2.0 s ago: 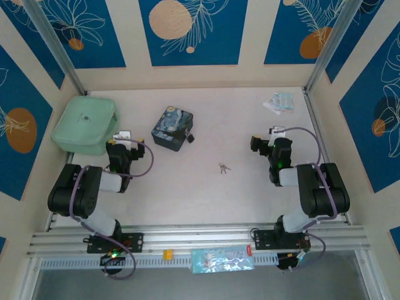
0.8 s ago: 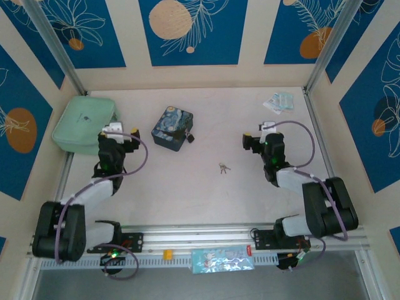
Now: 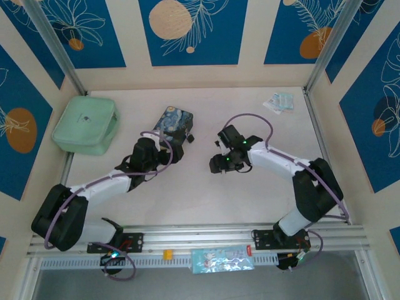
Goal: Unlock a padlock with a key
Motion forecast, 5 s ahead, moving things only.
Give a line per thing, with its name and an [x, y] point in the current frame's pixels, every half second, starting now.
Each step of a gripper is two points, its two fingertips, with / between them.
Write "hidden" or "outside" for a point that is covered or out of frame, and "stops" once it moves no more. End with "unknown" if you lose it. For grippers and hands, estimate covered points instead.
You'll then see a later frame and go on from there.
small silver keys on a ring: [224, 168] [224, 168] [224, 168] [224, 168] [230, 171] [232, 172] [229, 172] [226, 172] [223, 162] [229, 175] [228, 173]
left gripper: [159, 141]/[179, 148] [154, 137]/[176, 144] [152, 137]/[174, 145] [152, 137]/[174, 145] [152, 137]/[174, 145] [158, 139]/[179, 145] [168, 143]/[188, 145] [177, 146]/[196, 145] [192, 152]/[209, 150] [191, 148]/[209, 147] [190, 148]/[208, 147]
right gripper: [214, 170]/[224, 159] [207, 172]/[214, 161] [201, 163]/[210, 154] [215, 166]/[220, 161] [226, 170]/[229, 168] [228, 172]/[231, 170] [227, 172]/[229, 170] [225, 171]/[227, 169] [223, 163]/[224, 161] [234, 176]/[224, 168] [227, 173]/[226, 170]

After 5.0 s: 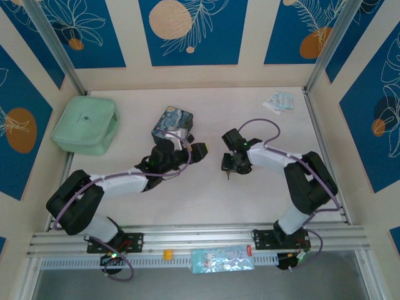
small silver keys on a ring: [228, 173] [226, 173] [224, 172] [223, 170] [226, 162] [226, 155] [225, 158] [225, 167] [227, 173] stops
left gripper: [190, 148]/[208, 147] [192, 150]/[210, 149] [195, 152]/[212, 151] [198, 153]/[214, 152] [208, 154]/[219, 153] [222, 154]/[225, 154] [219, 152]/[223, 151] [210, 151]/[218, 150] stops
right gripper: [227, 173]/[226, 170] [226, 172]/[226, 170] [224, 172]/[225, 170] [224, 170]/[225, 168] [228, 162]/[228, 159] [229, 157]/[227, 154] [228, 160]/[226, 156] [229, 170]/[225, 165] [232, 177]/[227, 171] [227, 173]/[225, 170] [227, 172]/[225, 169]

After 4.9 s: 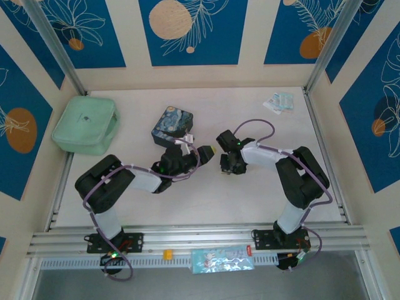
small silver keys on a ring: [227, 172] [228, 172] [227, 173] [224, 176] [223, 178] hidden hidden [222, 178] [224, 173] [221, 166] [221, 161]
left gripper: [208, 150]/[216, 149] [206, 151]/[214, 150] [208, 151]/[216, 150] [208, 152]/[217, 151] [208, 152]/[216, 151] [207, 151]/[215, 150] [205, 151]/[214, 150] [205, 151]/[213, 151] [206, 152]/[214, 152] [215, 153]/[221, 152] [218, 156]/[221, 155]
right gripper: [227, 172]/[225, 169] [227, 172]/[226, 169] [226, 172]/[226, 169] [224, 176]/[225, 172] [222, 178]/[223, 173] [223, 179]/[223, 174] [222, 178]/[222, 175] [223, 178]/[224, 176] [226, 173]/[227, 171] [223, 167]/[224, 165] [223, 163]/[224, 161]

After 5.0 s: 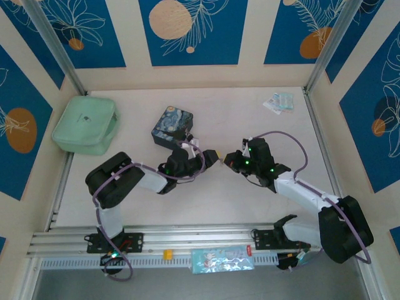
small silver keys on a ring: [221, 161] [219, 162] [217, 162] [219, 161] [217, 157] [216, 157] [215, 161] [213, 157] [206, 157] [202, 156] [199, 155]
left gripper: [218, 156]/[221, 155] [219, 156]/[220, 154] [219, 155]/[220, 154] [220, 155]/[221, 154] [218, 150]/[220, 148] [216, 149]/[218, 146] [212, 149]/[216, 146] [201, 146]/[213, 144] [193, 141]/[208, 139] [195, 143]/[205, 141] [197, 144]/[202, 142]
right gripper: [223, 163]/[224, 161] [223, 158]/[223, 156] [224, 154]/[223, 152] [219, 155]/[219, 153] [217, 155]/[218, 153] [216, 154]/[216, 152] [216, 159]/[217, 157] [214, 155]/[214, 153] [207, 156]/[208, 154] [203, 156]/[205, 154] [200, 157]/[201, 155]

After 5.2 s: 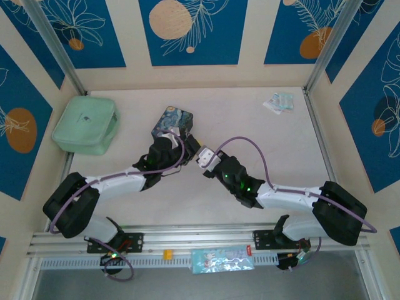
small silver keys on a ring: [198, 154] [200, 151] [211, 148] [211, 142] [210, 143] [210, 144] [212, 145] [214, 147] [216, 149] stops
blue patterned tin box: [173, 128] [173, 128] [173, 128] [173, 128] [173, 128] [173, 128] [173, 128] [172, 126] [171, 123] [170, 120] [171, 118]
left gripper: [198, 145]/[201, 143] [199, 145]/[201, 143] [206, 138]/[208, 137] [210, 135]/[211, 133] [208, 134]/[210, 132] [207, 134]/[209, 132] [186, 138]/[202, 133] [177, 138]/[196, 134] [177, 135]/[193, 134] [177, 133]/[191, 133] [179, 131]/[192, 131]
right gripper: [198, 157]/[200, 155] [200, 158]/[205, 149] [227, 142]/[231, 138] [217, 144]/[218, 142] [210, 143]/[210, 141] [209, 141]/[210, 140] [211, 144]/[212, 142] [213, 147]/[214, 145] [215, 150]/[216, 148] stops

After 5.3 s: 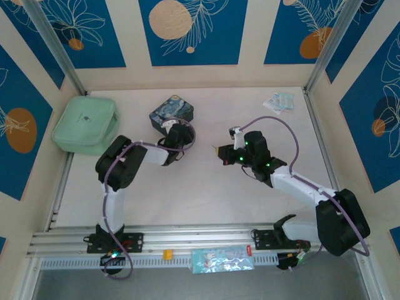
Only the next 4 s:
small silver keys on a ring: [216, 149] [221, 148] [223, 147] [222, 151] [220, 153] [215, 154] [210, 151] [207, 149] [206, 149]
blue patterned tin box: [171, 116] [171, 116] [171, 116] [174, 118] [177, 120] [183, 122] [187, 124] stops
left gripper: [179, 129]/[192, 129] [181, 129]/[191, 129] [184, 128]/[190, 129] [186, 130]/[191, 133] [189, 133]/[193, 136] [193, 135]/[197, 139] [196, 137]/[199, 142] stops
right gripper: [216, 151]/[216, 149] [220, 149]/[221, 148] [221, 149]/[222, 147] [220, 151]/[221, 149] [218, 152]/[219, 150] [214, 152]/[215, 150] [209, 150]/[210, 148] [206, 148]/[207, 146] [206, 148]/[206, 146]

